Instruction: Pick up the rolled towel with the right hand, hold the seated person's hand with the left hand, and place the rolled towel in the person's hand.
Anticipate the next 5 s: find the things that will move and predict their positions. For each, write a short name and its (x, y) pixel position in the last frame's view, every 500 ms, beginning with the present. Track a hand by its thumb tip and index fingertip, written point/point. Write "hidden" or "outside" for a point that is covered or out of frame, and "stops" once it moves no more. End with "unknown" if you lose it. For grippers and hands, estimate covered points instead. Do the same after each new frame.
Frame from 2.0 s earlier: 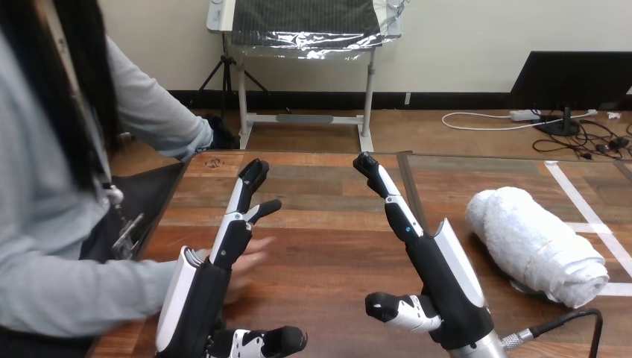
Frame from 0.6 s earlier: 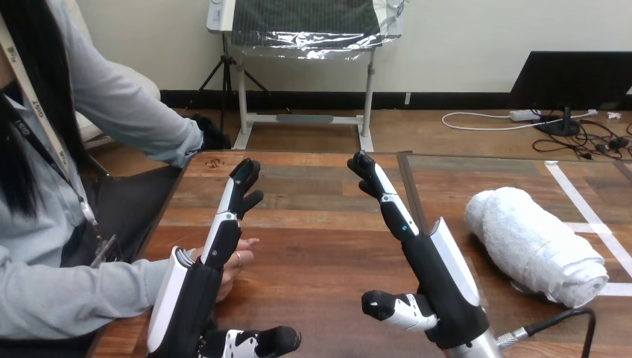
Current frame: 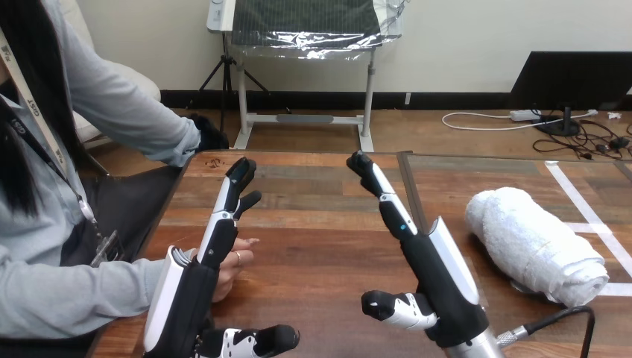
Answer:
left robot hand: (295, 336)/(250, 162) (296, 337)/(250, 163) (297, 335)/(251, 166) (294, 326)/(254, 172) (285, 319)/(244, 171) (279, 315)/(233, 165) (278, 315)/(235, 165) (283, 316)/(236, 164) (282, 316)/(226, 162) (283, 322)/(223, 161) (283, 327)/(224, 167)
right robot hand: (364, 302)/(354, 156) (371, 282)/(378, 144) (393, 235)/(420, 116) (420, 180)/(460, 74) (444, 140)/(490, 48) (461, 120)/(512, 43) (471, 136)/(534, 77) (479, 163)/(542, 113) (484, 181)/(546, 142) (483, 193)/(543, 154) (479, 215)/(538, 176)

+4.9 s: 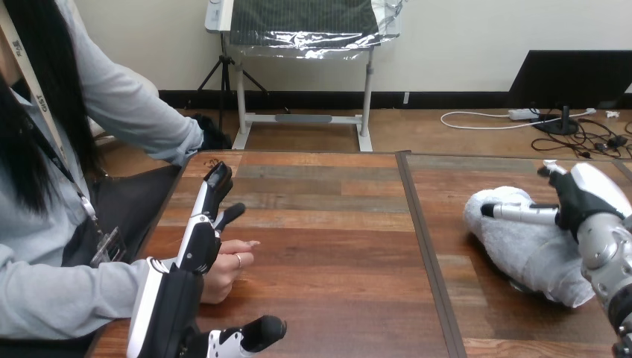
rolled white towel: (535, 245) (533, 246) (532, 247) (531, 248) (529, 248) (526, 248) (524, 247) (519, 243) (501, 227) (483, 212) (470, 202)
left robot hand: (283, 326)/(224, 166) (281, 332)/(225, 169) (280, 335)/(225, 169) (281, 342)/(226, 165) (278, 347)/(223, 166) (275, 351)/(221, 168) (275, 353)/(226, 170) (273, 351)/(228, 169) (286, 349)/(235, 171) (296, 344)/(242, 176) (295, 337)/(247, 185)
right robot hand: (482, 210)/(540, 171) (470, 236)/(531, 198) (468, 240)/(530, 203) (473, 251)/(529, 208) (480, 261)/(526, 211) (486, 269)/(523, 214) (485, 267)/(522, 214) (482, 253)/(520, 209) (462, 226)/(505, 195) (444, 204)/(489, 183) (434, 192)/(478, 174)

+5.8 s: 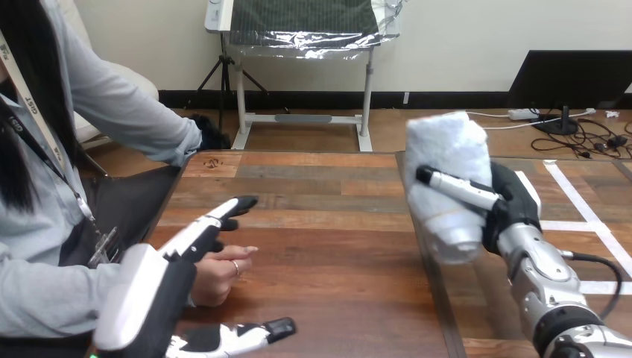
rolled white towel: (449, 186) (442, 184) (435, 183) (430, 182) (426, 183) (423, 183) (423, 182) (421, 177) (421, 171) (422, 173) (422, 178)
left robot hand: (293, 325)/(256, 200) (271, 315)/(246, 192) (249, 304)/(237, 184) (226, 289)/(224, 170) (206, 281)/(211, 165) (197, 288)/(204, 180) (194, 303)/(202, 204) (191, 318)/(201, 228) (187, 328)/(199, 244) (185, 329)/(201, 251) (186, 326)/(200, 254)
right robot hand: (418, 173)/(460, 161) (411, 171)/(454, 160) (405, 170)/(449, 158) (400, 170)/(444, 157) (396, 171)/(441, 157) (394, 172)/(439, 158) (395, 170)/(438, 156) (394, 166)/(437, 152) (394, 161)/(437, 146) (395, 164)/(439, 148) (396, 170)/(439, 154)
person's hand: (258, 248)/(251, 264) (259, 248)/(252, 264) (260, 248)/(253, 264) (261, 249)/(254, 265) (264, 251)/(256, 266) (269, 256)/(260, 269) (275, 263)/(264, 275) (279, 269)/(267, 280) (281, 270)/(269, 281) (283, 272)/(271, 282) (286, 273)/(274, 284)

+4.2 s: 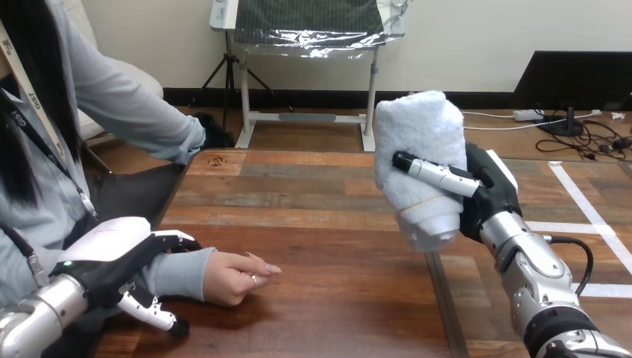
rolled white towel: (422, 169) (423, 175) (422, 180) (422, 186) (418, 190) (413, 194) (407, 197) (398, 202) (386, 208) (373, 214) (363, 222)
left robot hand: (186, 330)/(199, 248) (185, 328)/(201, 253) (187, 325)/(199, 255) (189, 322)/(197, 256) (191, 319)/(198, 256) (194, 316)/(200, 254) (196, 313)/(202, 253) (200, 306)/(205, 247) (207, 293)/(212, 235) (219, 275)/(224, 214) (232, 253)/(236, 188)
right robot hand: (394, 159)/(437, 143) (396, 167)/(439, 150) (396, 172)/(439, 156) (396, 177)/(439, 161) (392, 182)/(435, 165) (387, 186)/(429, 167) (381, 191)/(423, 170) (371, 197)/(413, 175) (359, 205)/(399, 180) (347, 211)/(386, 186) (338, 219)/(376, 193)
person's hand: (281, 270)/(270, 281) (283, 273)/(272, 283) (287, 274)/(275, 285) (291, 275)/(279, 288) (293, 274)/(282, 288) (294, 271)/(286, 287) (295, 269)/(289, 285) (296, 256)/(304, 281) (298, 234)/(330, 272) (302, 208)/(356, 250) (312, 176)/(375, 210)

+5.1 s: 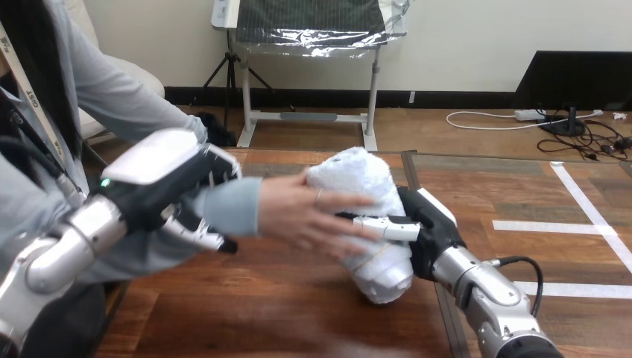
rolled white towel: (361, 223) (354, 232) (336, 240) (333, 241) (335, 239) (338, 239) (341, 237) (347, 234) (354, 231) (363, 240) (369, 256)
left robot hand: (235, 248)/(239, 183) (250, 231)/(253, 162) (261, 226)/(265, 155) (262, 225)/(267, 155) (265, 225)/(270, 157) (265, 227)/(270, 158) (266, 229)/(271, 159) (267, 232)/(271, 161) (267, 238)/(271, 165) (266, 240)/(270, 168) (266, 247)/(271, 176)
right robot hand: (336, 221)/(374, 194) (321, 233)/(359, 199) (301, 242)/(343, 202) (296, 244)/(339, 202) (296, 244)/(339, 201) (298, 243)/(340, 200) (301, 242)/(346, 198) (311, 240)/(357, 193) (326, 240)/(368, 190) (333, 253)/(379, 197) (339, 267)/(385, 213)
person's hand: (314, 170)/(378, 202) (324, 155)/(393, 181) (349, 159)/(381, 174) (357, 165)/(374, 175) (362, 162)/(375, 175) (363, 156)/(379, 175) (362, 141)/(396, 187) (358, 128)/(411, 203) (355, 129)/(408, 206) (349, 127)/(398, 192) (358, 154)/(397, 200)

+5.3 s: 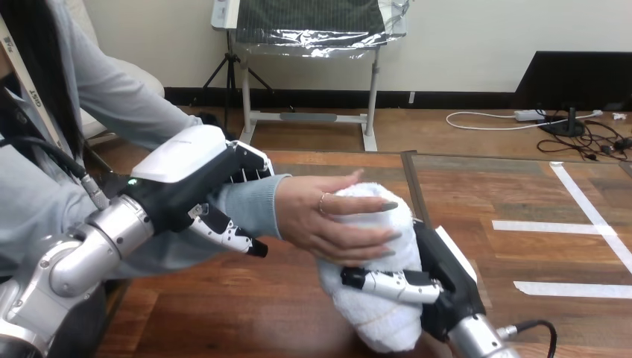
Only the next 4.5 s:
rolled white towel: (372, 265) (375, 268) (373, 262) (370, 253) (369, 245) (369, 243) (370, 238) (370, 232) (366, 221) (360, 228)
left robot hand: (266, 251)/(272, 180) (267, 253)/(272, 181) (268, 253)/(273, 179) (269, 253)/(273, 177) (270, 253)/(274, 174) (271, 253)/(274, 173) (271, 251)/(275, 168) (271, 250)/(277, 163) (280, 244)/(289, 146) (286, 244)/(294, 128)
right robot hand: (343, 276)/(389, 223) (345, 278)/(393, 226) (344, 273)/(394, 218) (341, 267)/(393, 208) (340, 261)/(392, 199) (340, 259)/(392, 197) (341, 260)/(390, 189) (342, 262)/(388, 182) (346, 241)/(382, 167) (360, 224)/(376, 168)
person's hand: (363, 171)/(397, 205) (355, 186)/(398, 204) (351, 181)/(391, 192) (347, 171)/(382, 178) (344, 162)/(376, 172) (344, 159)/(374, 172) (341, 154)/(371, 165) (338, 148)/(367, 158) (329, 135)/(356, 136) (324, 137)/(350, 135)

